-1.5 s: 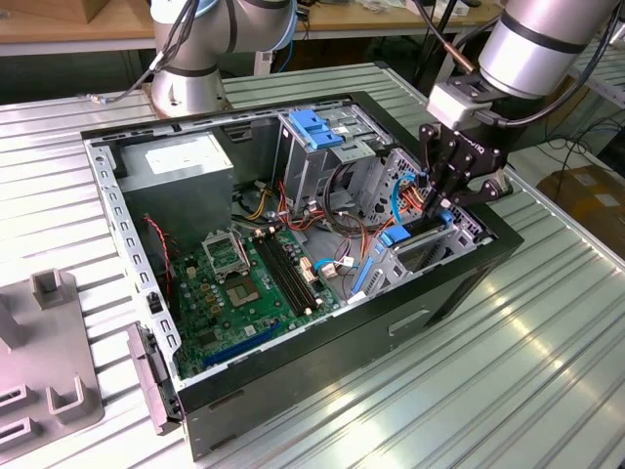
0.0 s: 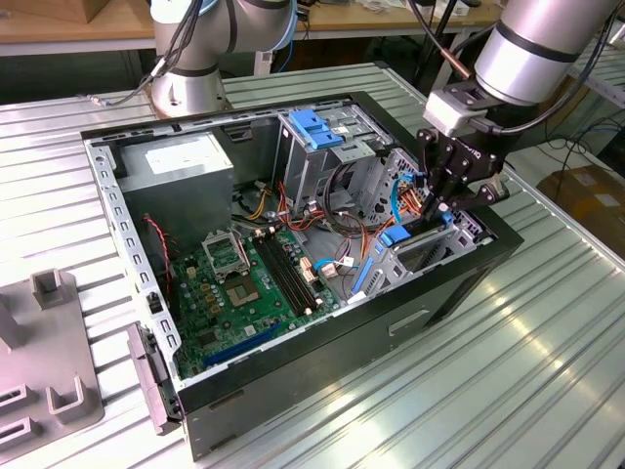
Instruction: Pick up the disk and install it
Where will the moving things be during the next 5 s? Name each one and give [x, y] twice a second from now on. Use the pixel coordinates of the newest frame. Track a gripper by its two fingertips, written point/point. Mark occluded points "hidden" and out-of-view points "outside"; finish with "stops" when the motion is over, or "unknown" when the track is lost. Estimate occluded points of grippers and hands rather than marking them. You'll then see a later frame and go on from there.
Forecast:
gripper: [428, 210]/[431, 213] [428, 209]/[432, 213] [430, 201]/[437, 208] [434, 204]/[434, 204] [434, 204]/[434, 204] [434, 204]/[434, 204] [434, 204]/[434, 204] [438, 197]/[438, 197] [447, 183]/[447, 183] [446, 177]/[446, 177] [433, 169]/[434, 169]

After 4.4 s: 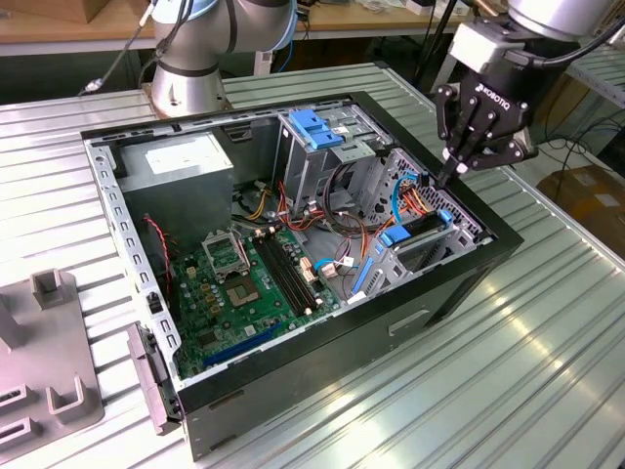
gripper: [447, 177]/[447, 177] [437, 172]/[437, 172] [432, 167]/[433, 168] [428, 166]/[440, 176] [430, 170]/[442, 179] [428, 168]/[440, 177] [427, 167]/[439, 176] [422, 163]/[434, 172] [422, 165]/[434, 174] [420, 170]/[432, 179] [423, 177]/[427, 180]

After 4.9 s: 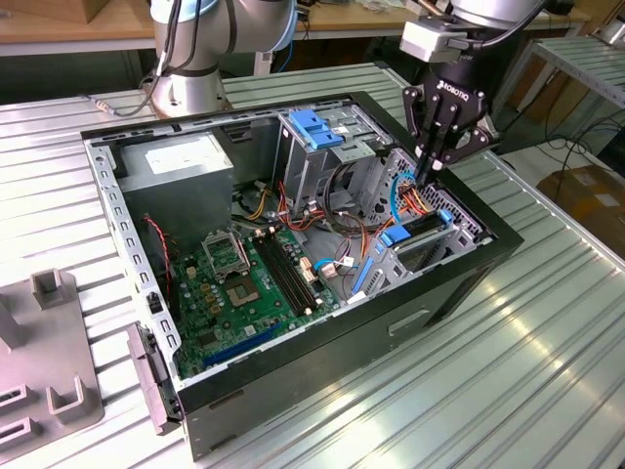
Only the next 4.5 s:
gripper: [423, 176]/[427, 179] [424, 180]/[427, 182] [420, 183]/[423, 186] [419, 190]/[423, 193] [419, 190]/[422, 194] [421, 195]/[424, 198] [427, 204]/[430, 208] stops

